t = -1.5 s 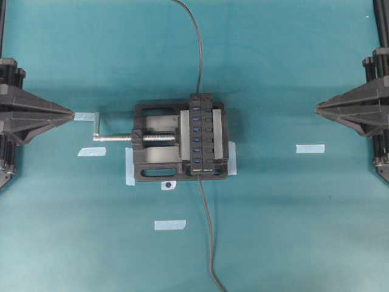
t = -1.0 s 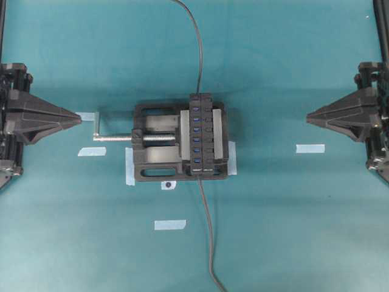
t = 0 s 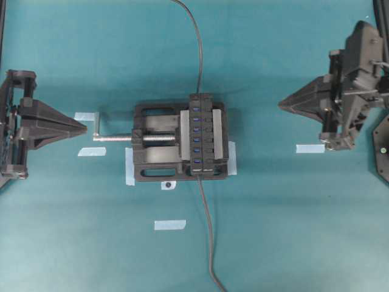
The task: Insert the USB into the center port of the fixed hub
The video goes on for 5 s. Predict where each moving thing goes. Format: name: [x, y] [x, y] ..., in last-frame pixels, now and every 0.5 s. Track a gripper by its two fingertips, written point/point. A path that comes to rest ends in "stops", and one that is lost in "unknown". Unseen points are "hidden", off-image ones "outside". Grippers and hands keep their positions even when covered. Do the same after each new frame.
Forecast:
robot's right gripper: [282, 107]/[282, 107] [262, 102]/[262, 102] [240, 102]/[240, 102] [221, 99]/[221, 99] [207, 97]/[207, 97] [206, 98]/[207, 97] [200, 113]/[205, 78] [195, 113]/[199, 80] [194, 111]/[199, 79] [193, 108]/[198, 81] [193, 103]/[196, 85]

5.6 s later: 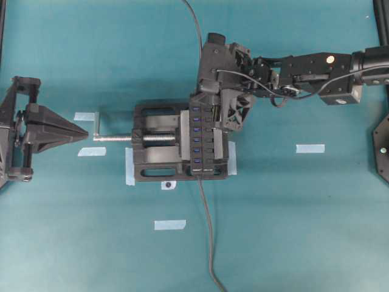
black USB plug with cable: [196, 96] [195, 96] [195, 96] [194, 96] [194, 99] [193, 101] [193, 105] [193, 110] [195, 115] [197, 120] [197, 124]
robot's right gripper: [194, 98]/[194, 94] [193, 99]/[194, 94] [191, 97]/[191, 93] [192, 99]/[193, 94] [192, 100]/[193, 96] [192, 107]/[193, 103] [192, 107]/[192, 103] [191, 113]/[192, 109] [192, 119]/[193, 115] [195, 123]/[195, 119] [195, 127]/[196, 123]

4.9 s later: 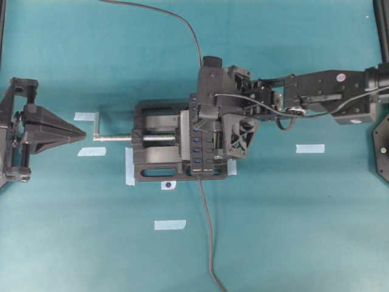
robot's right gripper: [195, 126]/[195, 122] [195, 126]/[196, 123] [193, 127]/[194, 123] [194, 128]/[194, 125] [194, 129]/[194, 126] [194, 130]/[195, 126] [195, 130]/[196, 127] [196, 131]/[197, 127] [197, 133]/[198, 129] stops

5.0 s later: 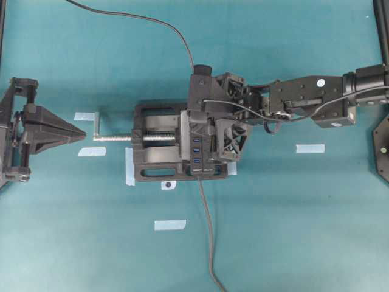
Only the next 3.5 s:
robot's right gripper: [199, 133]/[199, 130] [197, 140]/[199, 124] [197, 144]/[199, 119] [197, 142]/[199, 117] [201, 142]/[203, 116] [206, 142]/[208, 115] stops

